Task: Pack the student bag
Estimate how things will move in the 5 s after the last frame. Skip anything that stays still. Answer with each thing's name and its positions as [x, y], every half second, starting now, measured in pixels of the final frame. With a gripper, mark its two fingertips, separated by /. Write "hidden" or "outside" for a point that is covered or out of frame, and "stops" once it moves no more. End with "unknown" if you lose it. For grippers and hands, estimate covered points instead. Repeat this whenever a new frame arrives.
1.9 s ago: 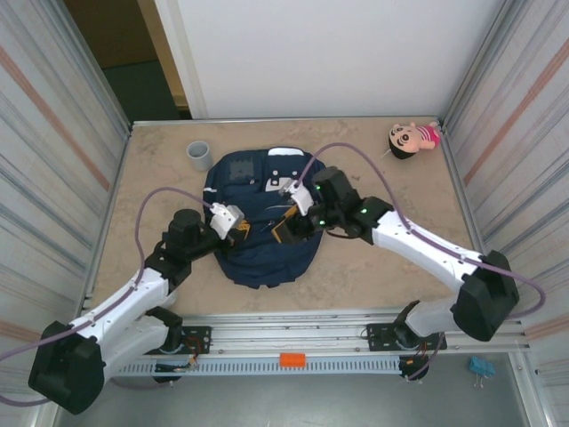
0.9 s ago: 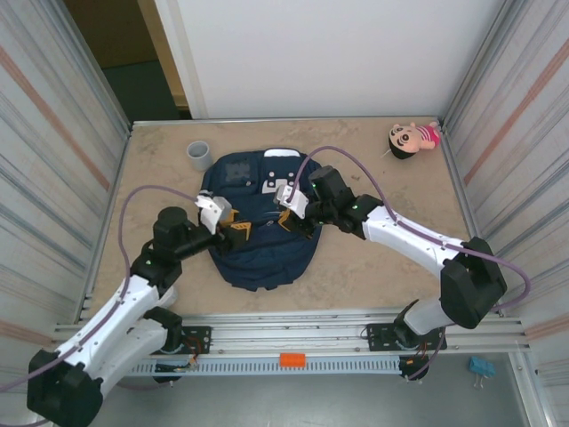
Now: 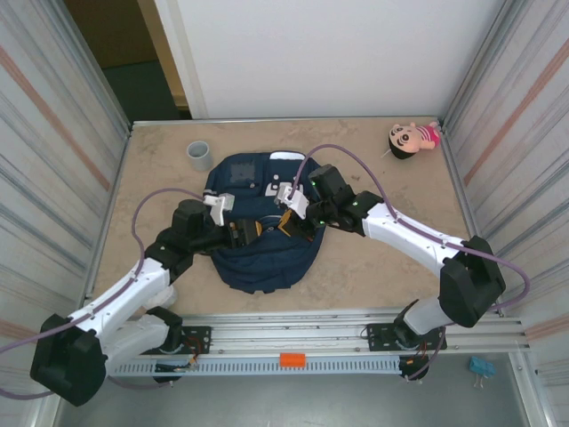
navy blue backpack: [265, 222] [261, 227] [261, 227] [261, 226] [267, 222] [269, 222] [279, 222] [282, 223] [283, 223] [283, 228] [285, 230]
robot's left gripper: [251, 227]/[262, 227] [249, 236]/[261, 236] [250, 249]/[263, 250] [254, 241]/[267, 242] [263, 231]/[269, 232] [267, 230]/[271, 231] [242, 230]/[242, 230] [243, 236]/[244, 236] [242, 235]/[242, 235] [232, 222]/[233, 222] [209, 220]/[227, 219]
robot's right gripper: [280, 222]/[280, 221] [278, 224]/[278, 223] [278, 223]/[278, 223] [276, 226]/[276, 225] [276, 226]/[277, 225] [278, 227]/[278, 226] [294, 212]/[294, 211] [273, 231]/[279, 211] [265, 224]/[265, 223] [272, 219]/[272, 218] [270, 221]/[271, 212]

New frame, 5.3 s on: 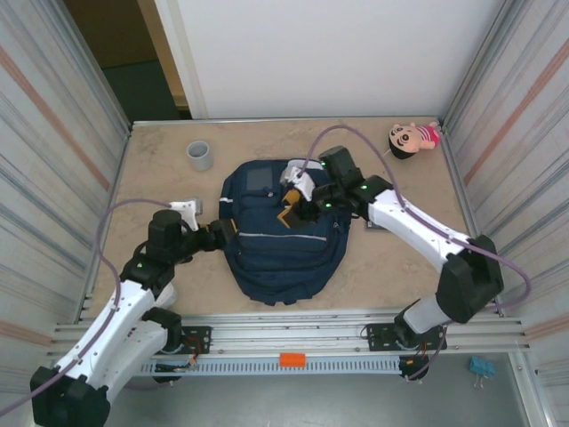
small dark calculator-like device: [378, 224] [378, 224] [378, 224] [370, 214] [367, 212] [366, 213] [365, 214] [365, 215] [367, 217] [367, 217] [363, 213]
robot's left gripper: [214, 225]/[234, 223] [225, 225]/[247, 225] [226, 223]/[249, 224] [226, 222]/[248, 223] [225, 222]/[248, 223] [223, 221]/[246, 223] [222, 222]/[246, 223] [222, 223]/[245, 225] [221, 223]/[245, 224] [244, 217]/[264, 233] [267, 228]/[275, 253]
robot's right gripper: [280, 213]/[285, 199] [373, 211]/[389, 216] [375, 223]/[395, 236] [364, 194]/[383, 205] [361, 202]/[383, 211] [366, 206]/[383, 212] [362, 209]/[383, 216] [358, 211]/[380, 217] [359, 217]/[377, 221] [361, 216]/[376, 222] [358, 213]/[370, 219]

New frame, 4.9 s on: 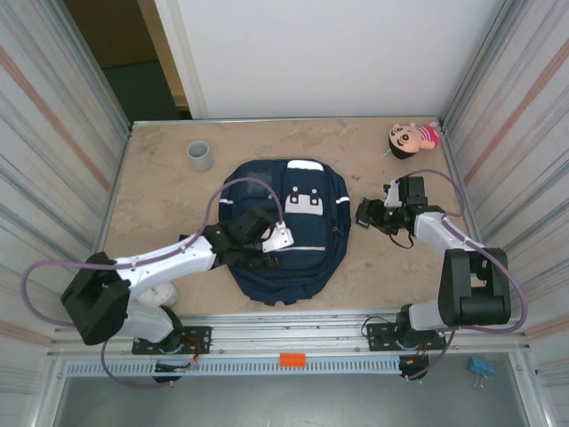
navy blue backpack: [285, 230] [285, 230] [285, 229] [285, 228] [284, 227] [284, 224] [284, 221] stops
small dark calculator-like device: [364, 214] [361, 207] [359, 201] [356, 200] [349, 201] [327, 218] [296, 238] [287, 235] stops
robot's left gripper: [266, 231]/[275, 257] [280, 231]/[286, 258] [277, 235]/[282, 261] [275, 239]/[280, 267] [273, 231]/[276, 243] [266, 213]/[266, 214] [267, 208]/[267, 209] [264, 204]/[270, 211] [259, 203]/[271, 219] [268, 211]/[269, 212] [270, 211]/[271, 212]
robot's right gripper: [360, 212]/[372, 218] [357, 206]/[368, 211] [353, 205]/[365, 208] [347, 205]/[359, 208] [347, 204]/[360, 205] [325, 222]/[338, 215] [291, 254]/[303, 242] [284, 239]/[300, 227] [288, 238]/[304, 227] [302, 245]/[315, 242] [291, 244]/[298, 245]

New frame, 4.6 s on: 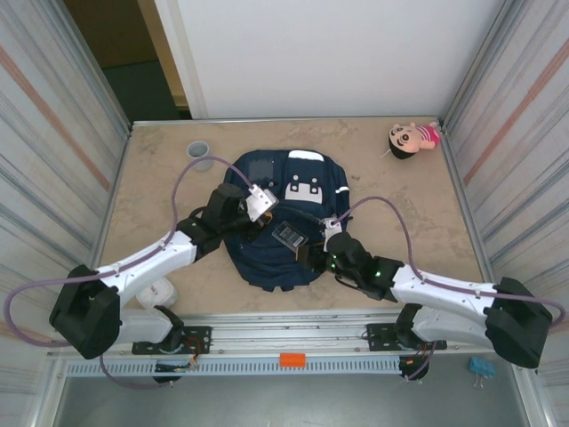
robot's left gripper: [269, 211]/[270, 212] [271, 211]/[271, 212] [272, 212]/[273, 213] [270, 217]/[278, 235] [229, 208]/[252, 224] [207, 218]/[230, 219] [207, 222]/[230, 219] [212, 226]/[231, 223] [242, 223]/[255, 229] [254, 230]/[263, 237] [269, 243]/[269, 243]
robot's right gripper: [299, 245]/[310, 244] [291, 242]/[297, 243] [289, 221]/[298, 222] [285, 235]/[296, 233] [286, 244]/[295, 230] [273, 254]/[279, 235] [260, 276]/[265, 253] [286, 253]/[287, 252] [308, 250]/[308, 249] stops

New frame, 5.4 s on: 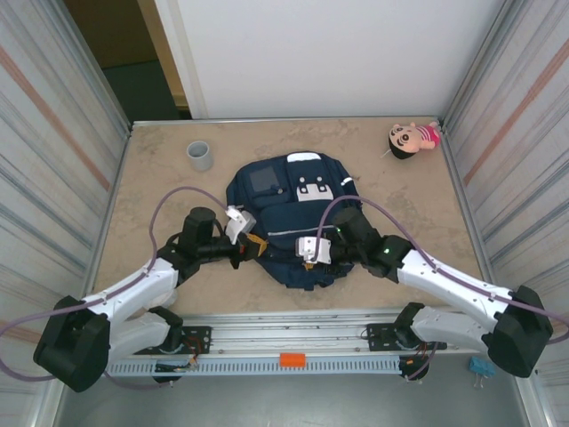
robot's left gripper: [266, 244]/[266, 244] [265, 245]/[265, 245] [263, 242]/[263, 242] [271, 253]/[271, 254] [268, 255]/[268, 255] [282, 265]/[283, 266] [273, 243]/[283, 268] [265, 230]/[267, 256] [273, 235]/[271, 247] [276, 254]/[276, 255] [282, 253]/[282, 254]
robot's right gripper: [305, 256]/[305, 245] [310, 246]/[315, 229] [303, 236]/[304, 234] [300, 239]/[300, 238] [302, 239]/[302, 237] [301, 242]/[302, 240] [307, 229]/[313, 220] [331, 230]/[339, 231] [333, 231]/[340, 235] [334, 212]/[341, 215] [322, 218]/[332, 217]

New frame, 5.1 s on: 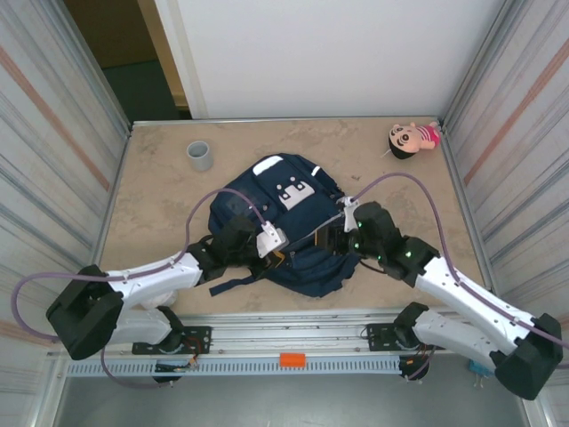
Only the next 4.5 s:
navy blue backpack: [285, 224] [285, 224] [285, 224] [284, 224] [283, 225] [288, 221] [297, 215] stops
robot's left gripper: [283, 254]/[284, 255] [285, 255]/[285, 256] [284, 253]/[284, 254] [283, 251]/[283, 252] [252, 245]/[270, 252] [241, 251]/[259, 246] [247, 213]/[261, 205] [258, 248]/[268, 239] [277, 241]/[281, 236] [266, 225]/[267, 224]
robot's right gripper: [317, 230]/[327, 228] [290, 261]/[303, 255] [299, 250]/[301, 249] [327, 237]/[329, 237] [323, 244]/[325, 244] [311, 256]/[312, 256] [290, 257]/[291, 257] [289, 255]/[290, 255] [289, 255]/[290, 254] [315, 240]/[317, 240]

